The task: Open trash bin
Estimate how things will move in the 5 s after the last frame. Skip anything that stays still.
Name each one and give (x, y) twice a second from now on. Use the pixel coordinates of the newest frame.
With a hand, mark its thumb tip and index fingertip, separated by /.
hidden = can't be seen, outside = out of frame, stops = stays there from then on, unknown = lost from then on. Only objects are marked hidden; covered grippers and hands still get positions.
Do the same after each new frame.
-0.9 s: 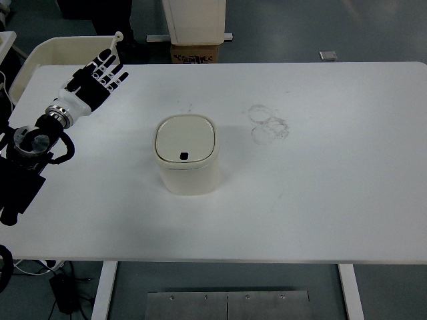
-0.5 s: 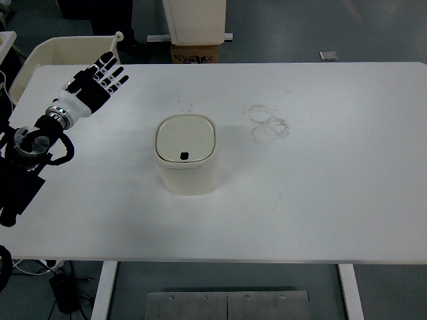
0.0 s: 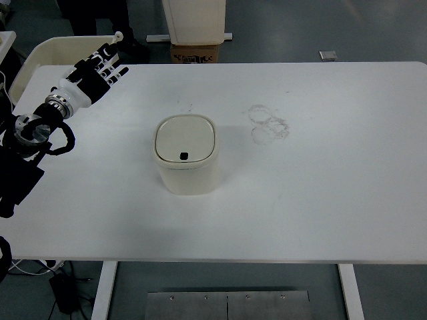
cream trash bin lid: (185, 139) (185, 139) (185, 139) (185, 139) (185, 139) (185, 139) (185, 139) (185, 139) (184, 130) (179, 104) (179, 103)
black and white robot hand: (114, 47)/(108, 44) (118, 37)/(109, 26) (123, 37)/(121, 23) (149, 87)/(154, 71) (164, 143)/(171, 121) (170, 170)/(177, 144) (177, 178)/(183, 154) (181, 181)/(189, 157) (184, 160)/(190, 135) (172, 54)/(180, 34) outside

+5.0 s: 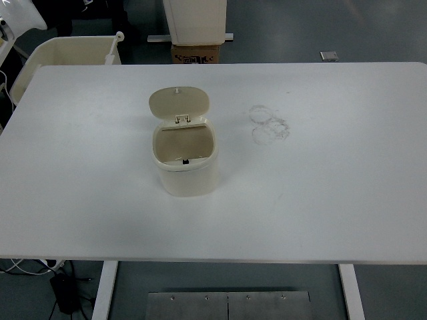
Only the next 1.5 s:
black and white robot hand: outside (59, 4)/(51, 1) (69, 45)/(63, 42) (91, 56)/(85, 53)

